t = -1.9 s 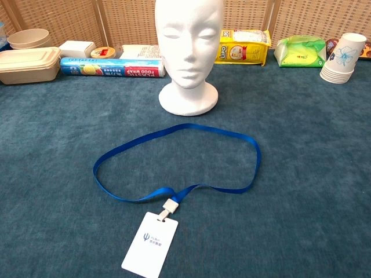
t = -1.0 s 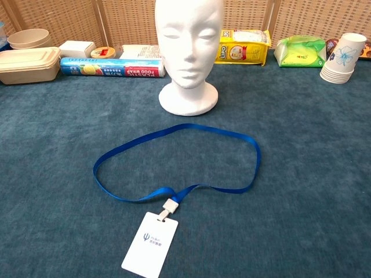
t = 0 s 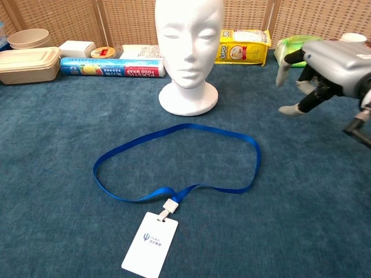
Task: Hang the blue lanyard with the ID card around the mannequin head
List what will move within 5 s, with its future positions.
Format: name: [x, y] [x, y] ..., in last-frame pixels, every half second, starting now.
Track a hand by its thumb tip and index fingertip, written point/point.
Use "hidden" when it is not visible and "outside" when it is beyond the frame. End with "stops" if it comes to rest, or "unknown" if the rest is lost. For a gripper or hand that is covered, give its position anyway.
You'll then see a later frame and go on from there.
left robot hand: outside outside outside outside outside outside outside outside [35, 81]/[38, 53] [67, 95]/[66, 72] [103, 111]/[100, 95]
right robot hand: [279, 109]/[279, 85] [253, 124]/[255, 102] [250, 138]/[254, 119] [251, 140]/[255, 122] [245, 140]/[249, 124] [247, 138]/[252, 129] [248, 135]/[253, 132] [247, 133]/[250, 132] [243, 134]/[245, 132] [241, 136]/[243, 134] [243, 138]/[245, 136]

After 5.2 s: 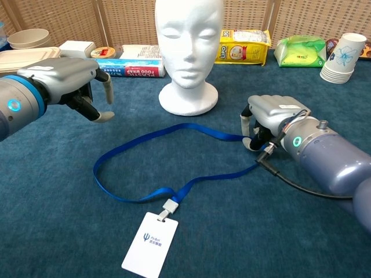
blue lanyard with ID card: [172, 191] [173, 191] [173, 191] [174, 191] [174, 191] [174, 191] [173, 192] [173, 191] [170, 176] [164, 156] [155, 120]
left robot hand: [113, 115]/[110, 103] [121, 127]/[118, 109] [130, 133]/[127, 118] [137, 139]/[132, 130] [139, 143]/[133, 137] [137, 143]/[131, 139] [135, 142]/[127, 140] [130, 137]/[121, 135] [117, 101]/[106, 100] [100, 53]/[89, 53] [78, 1]/[70, 0]
right robot hand: [244, 139]/[246, 137] [246, 139]/[248, 138] [247, 141]/[249, 139] [248, 142]/[250, 140] [249, 142]/[251, 140] [249, 142]/[251, 140] [250, 142]/[252, 140] [249, 138]/[251, 136] [238, 118]/[240, 115] [227, 89]/[228, 84] [224, 45]/[225, 38]

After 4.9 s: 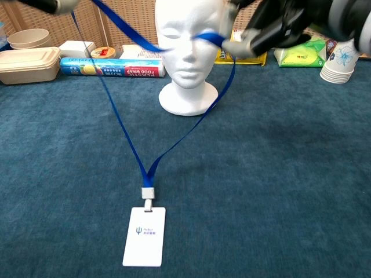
blue lanyard with ID card: [152, 130] [166, 81] [174, 71] [183, 61] [188, 57] [193, 57] [191, 60] [194, 71] [197, 106] stops
left robot hand: [78, 1]/[70, 0] outside outside outside outside outside outside [129, 13]/[101, 13] [127, 12]/[107, 0] [97, 17]/[84, 0] [41, 45]/[38, 0]

